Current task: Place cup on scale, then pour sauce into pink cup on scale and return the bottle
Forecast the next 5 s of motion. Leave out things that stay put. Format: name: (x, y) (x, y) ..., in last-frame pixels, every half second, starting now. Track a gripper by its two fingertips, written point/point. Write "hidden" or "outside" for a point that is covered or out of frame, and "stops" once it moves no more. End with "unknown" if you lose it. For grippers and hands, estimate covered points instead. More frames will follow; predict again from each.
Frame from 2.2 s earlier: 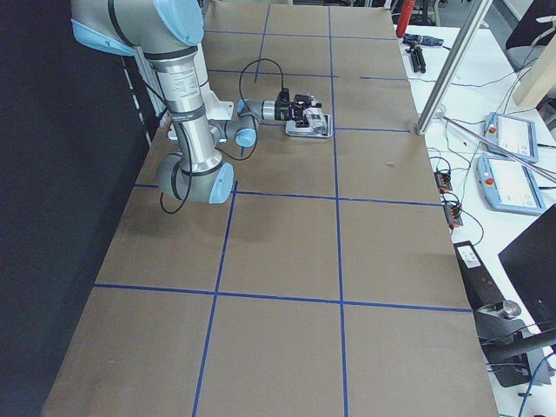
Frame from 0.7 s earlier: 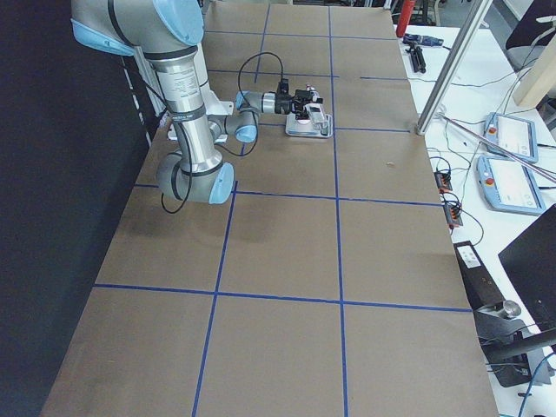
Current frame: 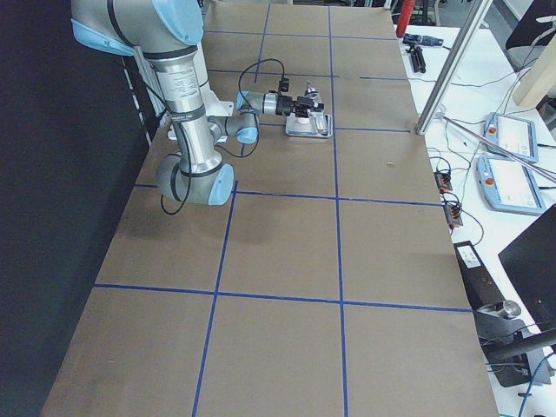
clear glass sauce bottle: (317, 113) (316, 119) (315, 129) (313, 141) (309, 153) (309, 165) (308, 176) stops
robot's right gripper: (322, 114)/(324, 108) (322, 122)/(325, 119) (321, 132)/(325, 133) (319, 139)/(323, 144) (316, 148)/(319, 157) (316, 157)/(317, 169) (315, 173)/(316, 185) stops

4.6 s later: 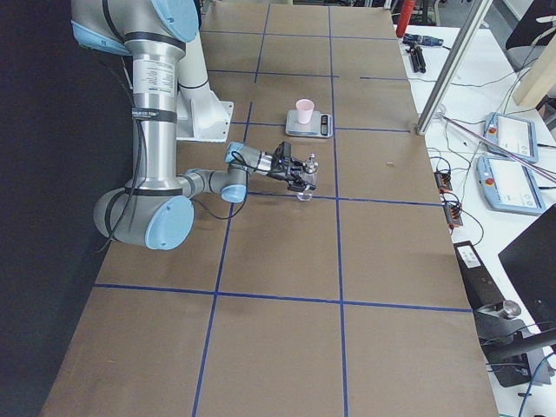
robot's right gripper: (315, 176)/(315, 188) (315, 176)/(315, 188) (315, 175)/(315, 187) (315, 175)/(315, 187) (313, 174)/(313, 191) (312, 171)/(313, 189) (307, 171)/(308, 188) (299, 169)/(300, 187) (288, 164)/(290, 181) (285, 155)/(288, 173) (291, 151)/(295, 168)

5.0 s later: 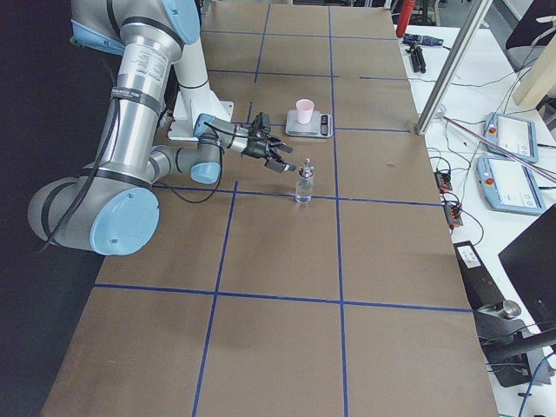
robot's right gripper: (292, 152)/(296, 168) (306, 160)/(311, 177) (320, 172)/(328, 193) (334, 175)/(343, 198) (328, 178)/(335, 203) (313, 184)/(314, 211) (305, 221)/(314, 248) (299, 253)/(308, 282) (295, 262)/(302, 292) (296, 262)/(299, 293) (300, 258)/(304, 289)

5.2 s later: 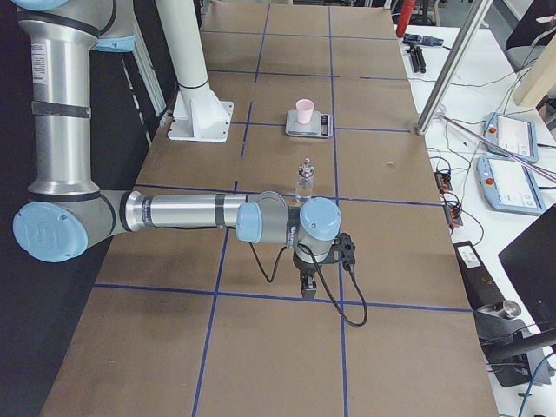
robot's right gripper: (301, 262)/(305, 292) (305, 266)/(308, 296) (307, 265)/(310, 296) (308, 265)/(311, 296) (308, 265)/(311, 296) (310, 265)/(311, 296) (309, 267)/(310, 298) (308, 271)/(307, 302) (306, 278)/(304, 309) stops

